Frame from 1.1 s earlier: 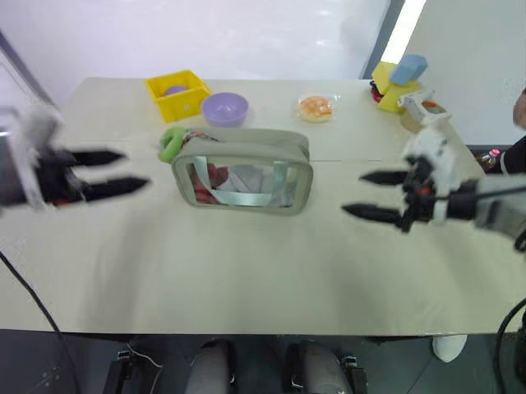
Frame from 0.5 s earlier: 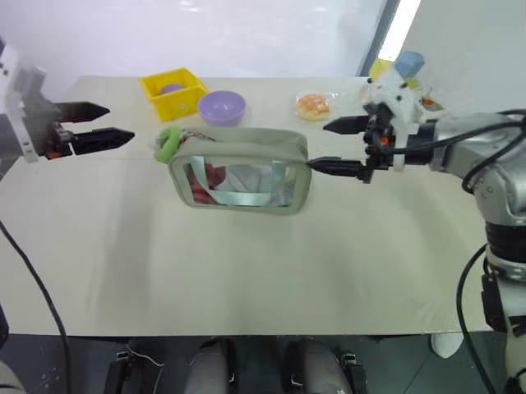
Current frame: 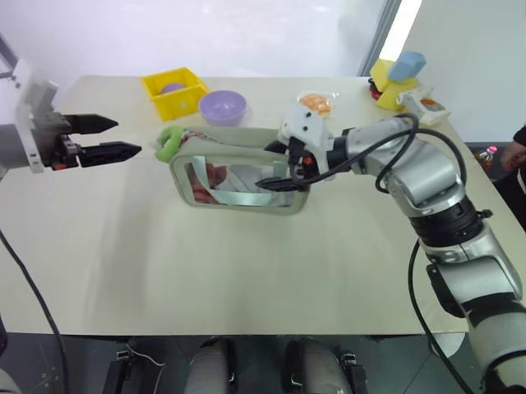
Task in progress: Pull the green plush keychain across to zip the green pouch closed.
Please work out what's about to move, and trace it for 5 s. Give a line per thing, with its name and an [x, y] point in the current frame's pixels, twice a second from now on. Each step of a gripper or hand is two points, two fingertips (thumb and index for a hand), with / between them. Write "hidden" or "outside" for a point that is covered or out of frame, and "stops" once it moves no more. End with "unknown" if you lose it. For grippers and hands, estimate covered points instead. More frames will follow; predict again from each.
green pouch with clear window: [239, 171] [238, 170] [237, 171] [237, 175] [237, 178] stops
green plush keychain: [170, 143] [168, 143] [167, 145] [167, 150] [166, 156] [166, 159] [173, 122] [214, 143] [219, 144] stops
left gripper: [118, 124]/[142, 149] [118, 125]/[143, 149] [117, 125]/[143, 148] [117, 124]/[142, 148] [116, 123]/[141, 148] [149, 146]/[167, 165] [164, 107]/[168, 112] [207, 120]/[215, 136] [141, 107]/[163, 140] [165, 161]/[175, 175] [168, 165]/[174, 172]
right gripper: [263, 149]/[255, 184] [263, 154]/[259, 172] [262, 157]/[260, 170] [263, 161]/[259, 173] [264, 165]/[258, 176] [261, 167]/[256, 178] [259, 161]/[252, 172] [257, 159]/[251, 170] [256, 158]/[250, 169] [255, 158]/[249, 169] [254, 142]/[251, 174]
human hand: [502, 161]/[505, 170] [489, 152]/[486, 164] [483, 149]/[477, 161] [485, 150]/[479, 162] [487, 152]/[482, 163] [480, 144]/[474, 157] [496, 163]/[501, 174] [501, 165]/[502, 175] [482, 149]/[478, 162] [485, 156]/[481, 167] [507, 168]/[510, 178]

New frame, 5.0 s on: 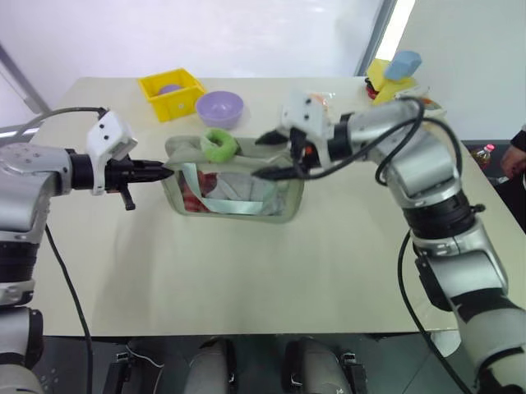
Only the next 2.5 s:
green plush keychain: [219, 144] [221, 144] [221, 141] [304, 120] [339, 180] [316, 213]
right gripper: [254, 142]/[251, 174] [214, 135]/[210, 167] [222, 140]/[220, 149] [305, 115]/[302, 122] [333, 176]/[331, 183] [306, 206]/[305, 213]
human hand: [507, 168]/[510, 178] [493, 159]/[488, 172] [486, 154]/[481, 165] outside [495, 163]/[490, 175] [487, 159]/[483, 171]

